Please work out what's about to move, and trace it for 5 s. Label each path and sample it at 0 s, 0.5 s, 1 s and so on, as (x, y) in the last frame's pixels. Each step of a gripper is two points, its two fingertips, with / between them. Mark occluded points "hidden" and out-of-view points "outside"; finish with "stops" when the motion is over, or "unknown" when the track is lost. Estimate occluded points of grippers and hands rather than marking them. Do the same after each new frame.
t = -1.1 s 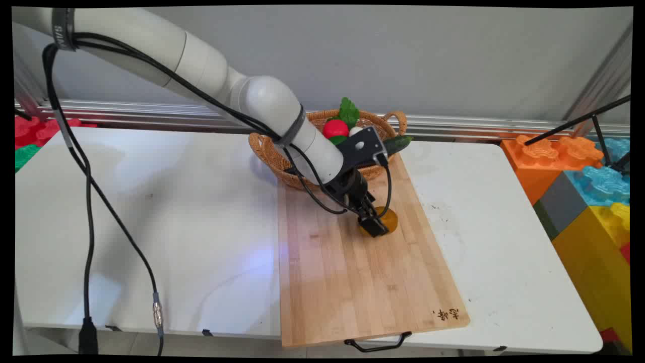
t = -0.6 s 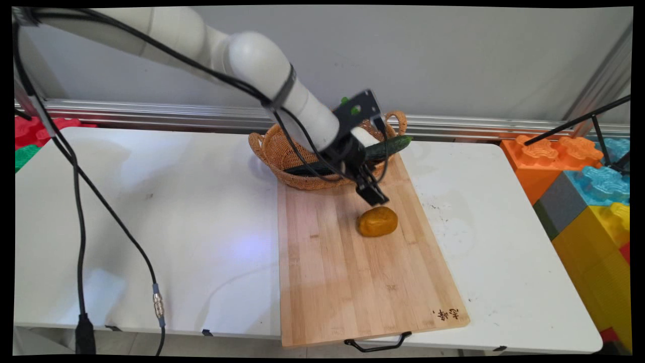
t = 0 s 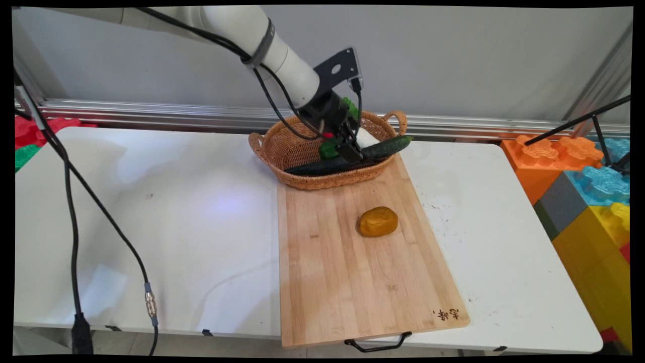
long dark green cucumber: (351, 158) (351, 158) (351, 158) (351, 157) (353, 152) (356, 153) (368, 178) (380, 202) (383, 234) (381, 263) (378, 280)
black robot gripper: (353, 162)/(362, 157) (352, 164)/(359, 155) (350, 165)/(356, 154) (352, 164)/(355, 150) (360, 156)/(358, 143) (368, 155)/(363, 143) (380, 181)/(377, 168) (392, 207)/(390, 193) (395, 240)/(392, 225) (390, 270)/(392, 254) (390, 287)/(391, 271)

